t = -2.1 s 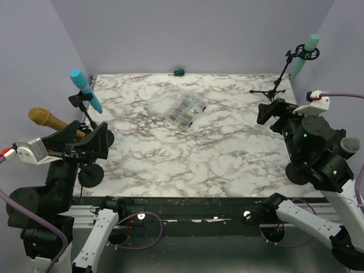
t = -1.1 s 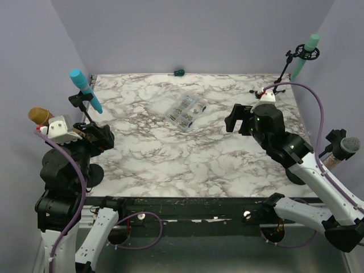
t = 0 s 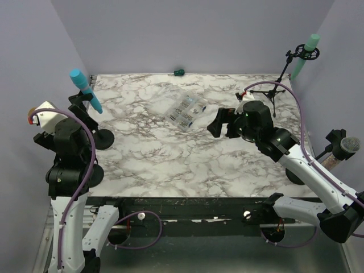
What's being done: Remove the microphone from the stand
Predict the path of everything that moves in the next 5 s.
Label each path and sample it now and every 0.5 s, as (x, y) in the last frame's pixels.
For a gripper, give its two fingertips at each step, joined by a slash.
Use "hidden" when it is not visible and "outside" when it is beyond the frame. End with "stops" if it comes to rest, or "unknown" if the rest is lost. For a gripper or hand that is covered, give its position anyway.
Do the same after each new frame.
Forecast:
gold microphone: (59, 125) (59, 125) (58, 125) (53, 124) (50, 120) (71, 105) (126, 111) (170, 134) (204, 148) (207, 157) (207, 163)
robot's left gripper: (59, 133)/(80, 115) (57, 137)/(73, 119) (55, 131)/(64, 121) (53, 128)/(59, 121) (42, 123)/(49, 116) (75, 103)/(84, 101) (129, 109)/(135, 109) (172, 132)/(177, 132) (204, 147)/(210, 146) (206, 155)/(212, 154) (205, 163)/(211, 162)
robot's right gripper: (208, 127)/(227, 126) (208, 127)/(227, 125) (208, 127)/(227, 126) (208, 127)/(226, 126) (207, 128)/(226, 126) (206, 128)/(225, 127) (206, 129)/(225, 128) (213, 126)/(232, 126) (235, 120)/(255, 121) (240, 124)/(260, 126) (241, 126)/(261, 127)

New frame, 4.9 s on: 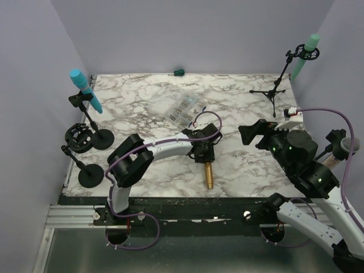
robot's left gripper: (205, 161)/(211, 160) (204, 163)/(212, 162) (204, 162)/(217, 161) (197, 162)/(215, 161) (190, 146)/(209, 146) (157, 135)/(177, 134) (120, 138)/(139, 134) (112, 149)/(130, 138) (109, 153)/(124, 136) (86, 153)/(100, 138) (58, 157)/(76, 142)
robot's right gripper: (241, 126)/(261, 127) (240, 126)/(260, 127) (239, 127)/(259, 128) (238, 127)/(259, 128) (234, 128)/(254, 129) (223, 129)/(241, 130) (202, 133)/(216, 134) (197, 134)/(209, 137) (198, 134)/(209, 136) (174, 135)/(182, 141) (113, 142)/(122, 146)

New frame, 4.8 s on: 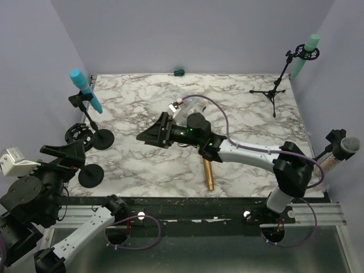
black round-base stand with ring shock mount: (83, 155) (83, 155) (83, 155) (84, 155) (88, 153) (109, 144) (125, 137) (131, 134) stops
robot's left gripper: (63, 155)/(80, 140) (56, 159)/(76, 145) (50, 167)/(70, 153) (51, 167)/(71, 154) (54, 167)/(75, 153) (64, 166)/(85, 154) (86, 161)/(108, 153) (109, 154)/(130, 151) (101, 134)/(125, 131) (98, 127)/(118, 118) (106, 130)/(119, 120)
robot's right gripper: (137, 138)/(145, 142) (93, 145)/(103, 149) (80, 139)/(91, 144) (79, 139)/(89, 143) (83, 140)/(93, 142) (109, 131)/(118, 135) (132, 120)/(140, 125) (132, 122)/(143, 126) (148, 117)/(158, 117) (160, 111)/(171, 111) (161, 110)/(173, 110)

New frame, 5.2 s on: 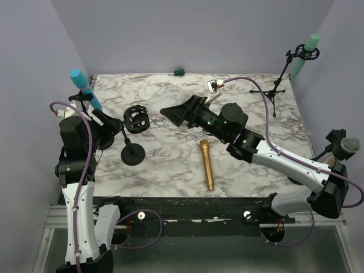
black round-base stand with ring shock mount: (133, 135) (133, 135) (134, 136) (135, 139) (135, 140) (136, 142) (135, 141) (135, 140) (135, 140) (131, 142) (115, 152)
robot's left gripper: (106, 129)/(119, 120) (109, 126)/(119, 119) (112, 126)/(119, 122) (116, 130)/(123, 125) (119, 133)/(125, 128) (118, 141)/(126, 133) (115, 141)/(130, 132) (126, 137)/(140, 134) (129, 137)/(144, 138) (130, 136)/(146, 140) (124, 130)/(142, 135)
robot's right gripper: (162, 110)/(173, 109) (162, 111)/(174, 110) (161, 111)/(173, 111) (160, 112)/(172, 112) (158, 115)/(170, 115) (151, 122)/(163, 123) (144, 132)/(156, 135) (140, 137)/(151, 144) (134, 132)/(144, 140) (132, 131)/(140, 137) (119, 144)/(126, 150)

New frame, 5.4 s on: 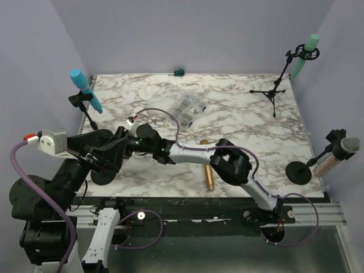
black round-base stand with ring shock mount: (102, 161) (90, 164) (86, 165) stops
blue microphone: (86, 90) (86, 90) (86, 90) (86, 90) (86, 90) (86, 90) (86, 90) (88, 91) (90, 91) (101, 93) (128, 100)
black round-base stand with clip holder: (92, 122) (92, 122) (92, 122) (92, 122) (92, 122) (92, 122) (92, 122) (93, 122) (93, 122) (101, 122) (133, 129)
robot's left gripper: (101, 129)/(126, 135) (84, 133)/(112, 136) (78, 134)/(107, 137) (76, 137)/(105, 138) (90, 132)/(115, 133) (86, 106)/(111, 99) (68, 93)/(92, 80) (69, 88)/(91, 79) (71, 83)/(82, 78) (90, 84)/(100, 81) (119, 90)/(130, 90)
robot's right gripper: (99, 152)/(106, 156) (82, 158)/(91, 161) (76, 161)/(87, 164) (82, 162)/(96, 164) (104, 154)/(117, 155) (140, 138)/(152, 139) (160, 128)/(171, 131) (159, 129)/(171, 133) (156, 128)/(167, 133) stops

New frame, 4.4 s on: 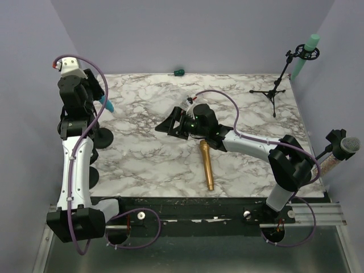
blue microphone: (96, 91) (123, 99) (149, 107) (161, 111) (165, 113) (164, 113) (164, 112) (164, 111) (164, 109) (167, 107) (168, 106)
black round-base stand with clip holder: (94, 121) (126, 127) (154, 133) (158, 135) stops
robot's left gripper: (84, 84)/(95, 80) (112, 89)/(123, 88) (142, 96)/(152, 98) (158, 100)/(168, 104) (152, 95)/(172, 104) (134, 96)/(159, 104) (119, 95)/(145, 99) (116, 95)/(143, 99) (116, 96)/(143, 98) (128, 107)/(153, 115) (134, 115)/(155, 124)
robot's right gripper: (156, 129)/(168, 133) (155, 130)/(167, 135) (163, 122)/(177, 126) (173, 120)/(188, 119) (169, 127)/(183, 120) (156, 121)/(174, 115) (147, 114)/(169, 108) (149, 108)/(172, 104) (156, 104)/(167, 102) stops

